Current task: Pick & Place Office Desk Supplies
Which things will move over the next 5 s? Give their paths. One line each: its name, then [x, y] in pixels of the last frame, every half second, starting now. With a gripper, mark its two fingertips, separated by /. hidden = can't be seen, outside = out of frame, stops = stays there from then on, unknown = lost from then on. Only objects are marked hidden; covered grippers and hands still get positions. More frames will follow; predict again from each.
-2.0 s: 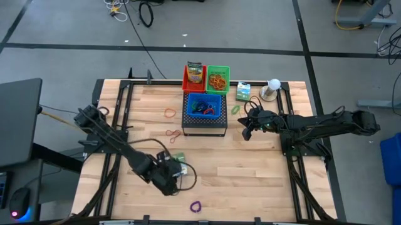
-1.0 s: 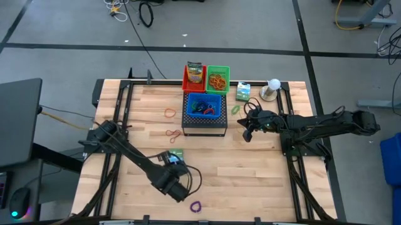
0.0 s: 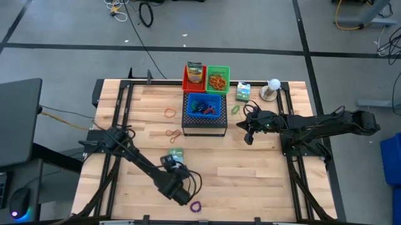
green and yellow packet: [176, 159] [187, 162] [198, 164] [207, 161] [212, 151] [213, 142] [200, 132] [191, 129] [191, 126] [191, 121] [191, 119]
robot's left gripper: [174, 164]/[178, 173] [174, 164]/[174, 164] [184, 167]/[184, 167] [204, 162]/[204, 162] [212, 146]/[212, 146] [209, 138]/[209, 139] [191, 115]/[193, 124] [188, 114]/[190, 126] [190, 117]/[190, 128] [189, 112]/[189, 124] [189, 110]/[189, 122]
robot's right gripper: [236, 125]/[236, 125] [236, 125]/[236, 125] [235, 137]/[235, 136] [235, 155]/[232, 145] [222, 153]/[221, 140] [219, 147]/[219, 142] [210, 138]/[210, 133] [195, 135]/[196, 130] [195, 133]/[195, 128] [194, 130]/[194, 125] [193, 129]/[194, 124]

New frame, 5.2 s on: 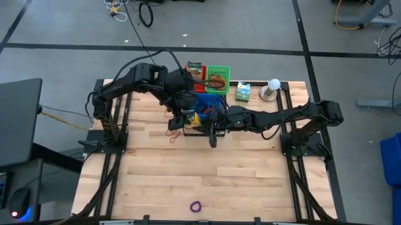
green and yellow packet: [192, 119] [190, 114] [191, 91] [193, 77] stops
robot's left gripper: [191, 113]/[191, 124] [190, 112]/[190, 117] [184, 84]/[184, 88] [192, 75]/[191, 79] [192, 75]/[192, 79] [194, 76]/[194, 79] [194, 75]/[194, 80] [194, 72]/[194, 80] [187, 65]/[189, 71] [194, 78]/[194, 78] [193, 87]/[193, 88]
robot's right gripper: [193, 127]/[194, 122] [193, 125]/[194, 120] [196, 128]/[198, 120] [197, 124]/[197, 124] [197, 124]/[197, 124] [197, 124]/[197, 124] [197, 124]/[197, 124] [197, 124]/[197, 124] [199, 124]/[199, 124] [216, 111]/[216, 111] [220, 108]/[220, 108]

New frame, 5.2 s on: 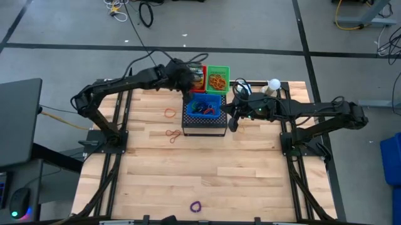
robot's left gripper: [194, 86]/[194, 86] [192, 82]/[192, 83] [189, 80]/[189, 80] [186, 94]/[186, 94] [186, 105]/[186, 106] [180, 108]/[180, 108] stops
robot's right gripper: [220, 107]/[220, 107] [220, 107]/[220, 107] [220, 107]/[220, 107] [233, 116]/[233, 116] [246, 118]/[246, 118] [244, 117]/[246, 117] [241, 120]/[249, 121] [241, 121]/[247, 121] [243, 121]/[244, 121] [244, 120]/[244, 120] [245, 109]/[245, 109]

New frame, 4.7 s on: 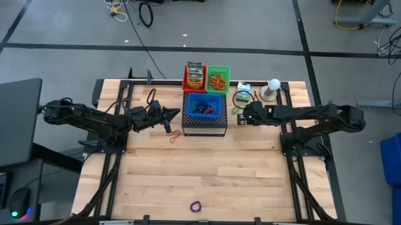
purple hair tie: [195, 207] [195, 207] [195, 207] [195, 207] [195, 207] [195, 207] [195, 207] [195, 207] [195, 207] [195, 200] [195, 189]
robot's left gripper: [180, 109]/[180, 110] [180, 110]/[180, 110] [180, 109]/[180, 109] [180, 109]/[180, 109] [181, 110]/[181, 111] [186, 129]/[186, 129] [187, 166]/[187, 167] [192, 199]/[193, 203] [194, 202]/[196, 207] [194, 201]/[196, 204] [195, 196]/[195, 196]
robot's right gripper: [246, 119]/[246, 119] [244, 93]/[244, 93] [232, 63]/[232, 63] [220, 71]/[220, 71] [220, 76]/[227, 74] [239, 93]/[240, 93] [248, 100]/[248, 100] [247, 106]/[247, 106] stops

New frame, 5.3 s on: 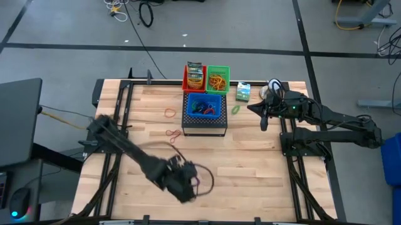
purple hair tie: [195, 182] hidden hidden hidden hidden [197, 104] stops
robot's left gripper: [193, 178]/[193, 178] [196, 131]/[196, 131] [196, 98]/[197, 98] [195, 92]/[197, 93] [196, 96]/[198, 98] [178, 99]/[178, 99] [166, 120]/[167, 121] [168, 130]/[169, 131] [173, 129]/[175, 132] [175, 132]/[175, 133] [174, 133]/[174, 134]
robot's right gripper: [247, 107]/[247, 107] [247, 107]/[247, 106] [248, 104]/[248, 103] [250, 98]/[251, 98] [249, 101]/[249, 101] [251, 96]/[252, 96] [250, 96]/[250, 96] stops

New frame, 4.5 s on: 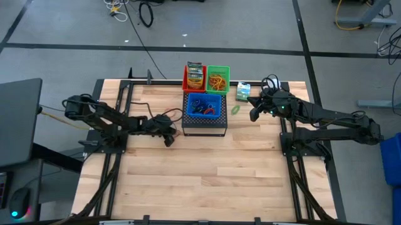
long red rubber band: [173, 135] [174, 135] [178, 129] [184, 121] [189, 119] [194, 116] [193, 115] [196, 112] [207, 100] [212, 89] [214, 82]
robot's left gripper: [175, 132]/[175, 133] [174, 133]/[174, 134] [176, 124]/[176, 124] [183, 116]/[183, 116] [191, 114]/[191, 114] [191, 112]/[191, 112] [191, 111]/[191, 111] [186, 107]/[187, 109] [180, 108]/[181, 110] [179, 106]/[179, 106] [179, 106]/[179, 106]
robot's right gripper: [247, 98]/[247, 98] [247, 98]/[247, 98] [243, 96]/[243, 95] [228, 106]/[228, 105] [203, 117]/[205, 112] [195, 118]/[196, 113] [191, 117]/[192, 113] [194, 112]/[194, 112] [209, 90]/[209, 90] [218, 75]/[218, 75] [217, 75]/[219, 74]

